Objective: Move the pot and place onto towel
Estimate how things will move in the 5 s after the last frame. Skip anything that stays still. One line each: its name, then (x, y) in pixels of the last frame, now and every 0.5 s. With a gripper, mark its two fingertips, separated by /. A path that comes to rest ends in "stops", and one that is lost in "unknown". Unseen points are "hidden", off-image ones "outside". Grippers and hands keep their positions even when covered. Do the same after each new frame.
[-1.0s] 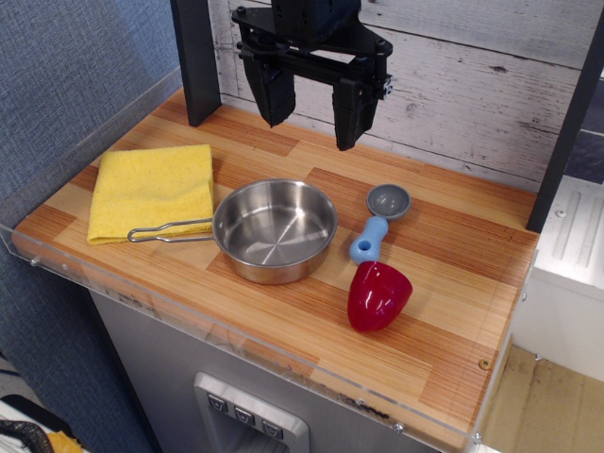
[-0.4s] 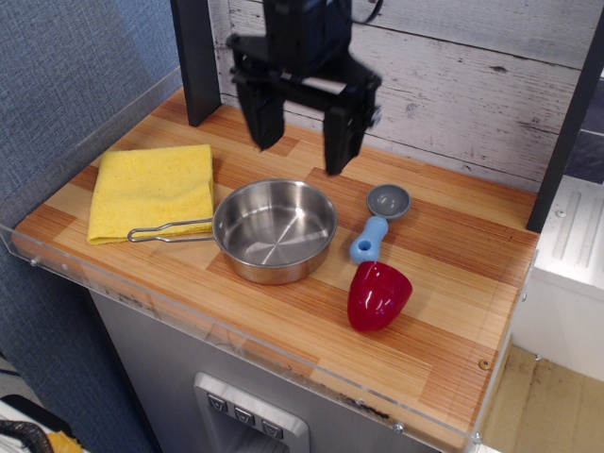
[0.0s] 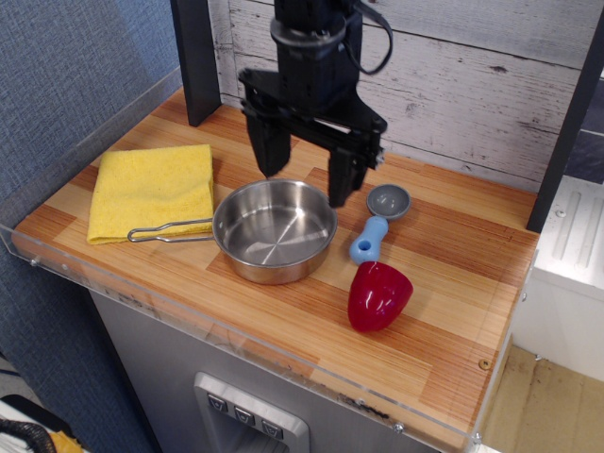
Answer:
silver pot with wire handle: (271, 230) (271, 230) (271, 230) (271, 230) (271, 237) (270, 244) (271, 249) (274, 238) (231, 196) (138, 203) (114, 173)
red plastic cup: (377, 295) (377, 295) (377, 300) (374, 310) (372, 315) (370, 317) stops
black robot gripper: (270, 176)/(337, 207) (283, 198)/(344, 225) (292, 220)/(353, 246) (303, 249)/(363, 278) (307, 263)/(352, 286) (310, 274)/(335, 289) (312, 280)/(326, 291) (317, 252)/(329, 261) (268, 197)/(281, 205) (172, 200)/(185, 207) (145, 173)/(158, 180)

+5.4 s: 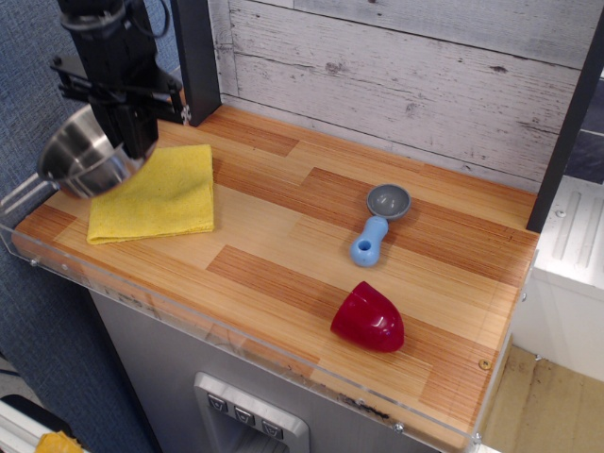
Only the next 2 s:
silver pot with wire handle: (94, 150) (117, 169) (142, 163) (157, 170) (171, 177)
yellow towel: (153, 193) (153, 193) (153, 193) (160, 195) (167, 197)
black robot gripper: (123, 152)/(136, 159) (146, 172)/(158, 179) (171, 167)/(182, 174) (188, 178)/(214, 185) (205, 189)/(245, 196)

